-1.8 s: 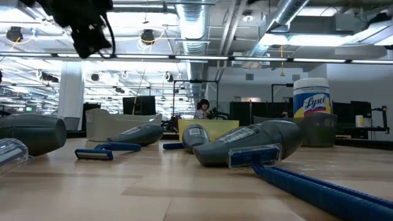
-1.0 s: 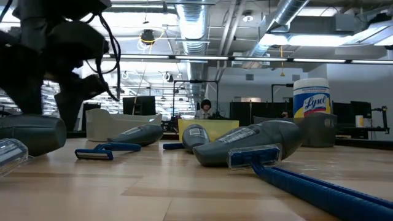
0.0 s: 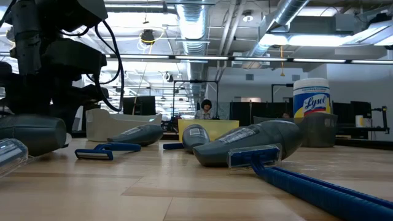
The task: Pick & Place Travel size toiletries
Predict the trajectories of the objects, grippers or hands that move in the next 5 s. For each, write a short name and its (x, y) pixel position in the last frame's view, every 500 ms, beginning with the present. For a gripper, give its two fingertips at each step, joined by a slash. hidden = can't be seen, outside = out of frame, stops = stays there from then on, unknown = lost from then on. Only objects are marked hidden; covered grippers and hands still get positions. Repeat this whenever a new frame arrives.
small white tube: (50, 141) (83, 107) (150, 82) (191, 83) (193, 109) hidden hidden hidden hidden hidden hidden
robot's left gripper: (64, 144)/(54, 145) (107, 104)/(103, 103) (174, 39)/(175, 37) (205, 79)/(207, 78) (203, 104)/(205, 104) (194, 88)/(202, 88) (117, 74)/(132, 72) (64, 112)/(82, 113) (42, 125)/(60, 128) (39, 129)/(53, 133) (25, 138)/(40, 144)

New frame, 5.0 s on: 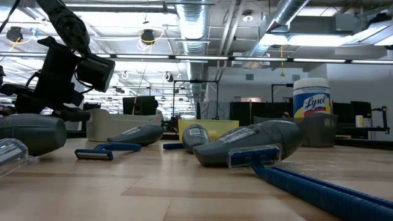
robot's left gripper: (25, 138)/(40, 144) (31, 144)/(39, 145) (44, 139)/(47, 139) (60, 124)/(62, 124) (127, 67)/(128, 66) outside outside outside outside outside outside

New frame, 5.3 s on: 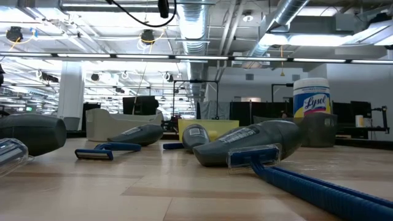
robot's left gripper: outside (188, 16)/outside (183, 30)/(185, 9) (173, 60)/(177, 42) (156, 25)/(157, 6) (122, 25)/(122, 8) (120, 30)/(120, 13) stops
robot's right gripper: outside (228, 27)/(228, 28) (276, 99)/(277, 99) (280, 121)/(285, 120) (242, 95)/(250, 98) (190, 109)/(198, 112) (186, 129)/(194, 132) (189, 141)/(197, 142) (192, 144)/(197, 145) (167, 119)/(169, 121) (161, 146)/(163, 145)

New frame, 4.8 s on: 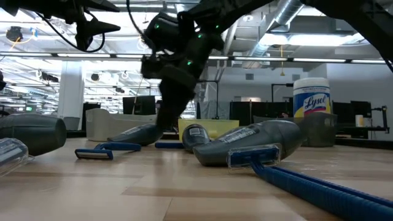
blue disposable razor: (177, 145) (177, 145) (183, 142) (210, 121) (242, 80) (279, 89) hidden hidden hidden hidden hidden
robot's right gripper: (159, 130)/(161, 131) (168, 159)/(169, 157) (172, 156)/(172, 156) (185, 122)/(185, 122) (230, 75)/(230, 75) (270, 102)/(271, 102) (274, 131)/(275, 131) (264, 102)/(275, 103) (242, 52)/(260, 69) (219, 27)/(258, 59) (229, 127)/(279, 134)

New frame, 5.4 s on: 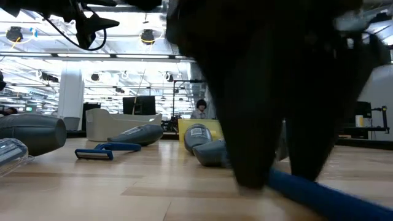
blue razor with clear cap: (309, 187) (299, 158) (289, 129) hidden hidden (182, 136) (182, 136) (182, 136) (182, 136) (193, 118) (208, 97)
robot's left gripper: (119, 25)/(117, 7) (119, 25)/(117, 7) (119, 25)/(117, 7) (119, 25)/(117, 7) (119, 25)/(117, 7) (119, 24)/(117, 7) (124, 34)/(123, 18) (123, 28)/(121, 11) stops
robot's right gripper: (253, 185)/(303, 179) outside (317, 206)/(318, 206) (288, 28)/(288, 28) (266, 66)/(266, 66) (275, 80)/(275, 80) (225, 94)/(232, 96) (190, 117)/(199, 118) (191, 146)/(200, 146) (198, 150)/(200, 150) (211, 100)/(211, 100)

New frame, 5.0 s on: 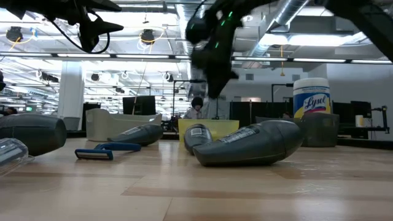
blue razor with clear cap: (208, 97) (269, 97) (289, 114) hidden hidden hidden hidden hidden hidden hidden hidden
gray travel-size bottle: (137, 135) (137, 135) (137, 135) (137, 135) (137, 135) (137, 135) (137, 135) (137, 130) (139, 105) (141, 80) (142, 65)
robot's left gripper: (123, 28)/(121, 11) (123, 28)/(121, 11) (125, 32)/(125, 17) (125, 33)/(126, 19) (128, 37)/(129, 23) (138, 86)/(141, 72) (155, 106)/(162, 103) (146, 130)/(154, 132) (144, 142)/(150, 145) (152, 115)/(158, 112) (140, 71)/(147, 68)
robot's right gripper: (211, 100)/(211, 100) (276, 85)/(277, 85) (300, 120)/(301, 120) (303, 135)/(305, 134) (282, 115)/(288, 114) (267, 44)/(277, 50) (272, 35)/(282, 41) (268, 42)/(277, 48) (268, 40)/(276, 45) (268, 40)/(275, 45) (263, 38)/(269, 43)

